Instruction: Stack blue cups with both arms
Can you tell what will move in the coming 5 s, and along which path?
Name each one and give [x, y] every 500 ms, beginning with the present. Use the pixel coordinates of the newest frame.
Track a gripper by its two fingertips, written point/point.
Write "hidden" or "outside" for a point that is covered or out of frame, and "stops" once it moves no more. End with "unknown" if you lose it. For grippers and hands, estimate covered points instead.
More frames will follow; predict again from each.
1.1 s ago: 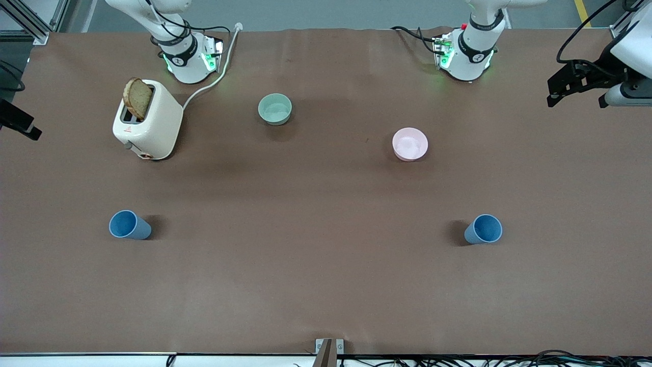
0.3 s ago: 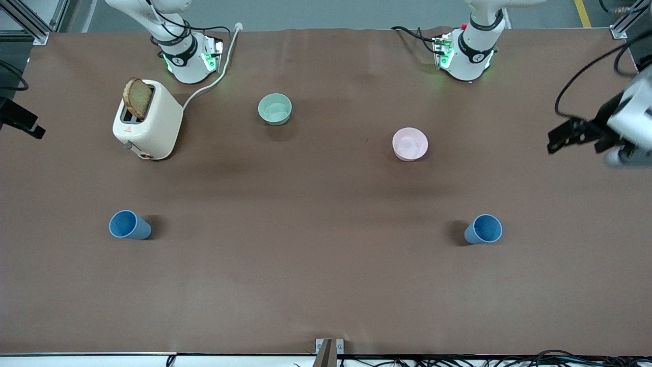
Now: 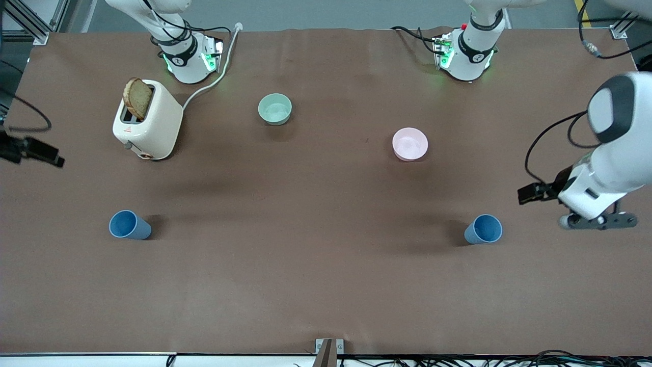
blue cup: [129, 225] [129, 225] [130, 225] [130, 225] [117, 217] [136, 208] [218, 189] [284, 172] [313, 171] [314, 173] [315, 176]
blue cup: [484, 229] [484, 229] [482, 228] [450, 218] [369, 198] [314, 188] stops
robot's left gripper: [522, 201]/[558, 200] [494, 219]/[520, 218] [491, 224]/[498, 224] [480, 223]/[482, 223] [368, 186]/[370, 185] [321, 185]/[322, 184] [326, 197]/[346, 190] [481, 189]/[520, 180] [541, 138]/[586, 132] [541, 119]/[588, 117] [537, 113]/[582, 112]
robot's right gripper: [22, 159]/[61, 163] [77, 221]/[108, 221] [93, 226]/[122, 224] [111, 227]/[124, 227] [110, 223]/[112, 223] [106, 209]/[107, 209] [204, 192]/[205, 192] [288, 164]/[290, 164] [299, 172]/[301, 172] stops

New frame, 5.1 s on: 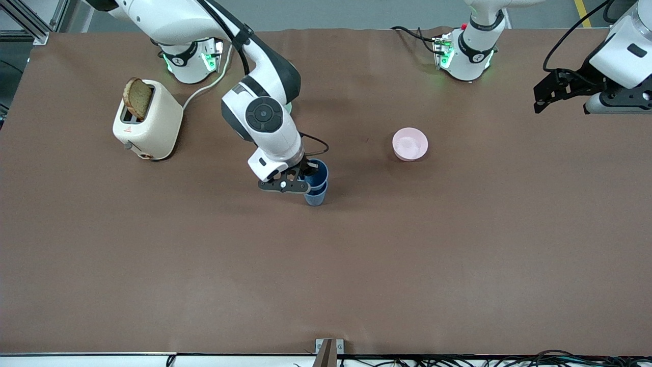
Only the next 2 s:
robot's left gripper: [536, 111]/[582, 112] [539, 106]/[585, 107] [540, 107]/[585, 107] [546, 108]/[592, 108] [550, 111]/[596, 111]
robot's right gripper: [300, 176]/[302, 176] [295, 180]/[306, 180] [246, 188]/[277, 195] [60, 166]/[98, 179] [8, 136]/[52, 142]

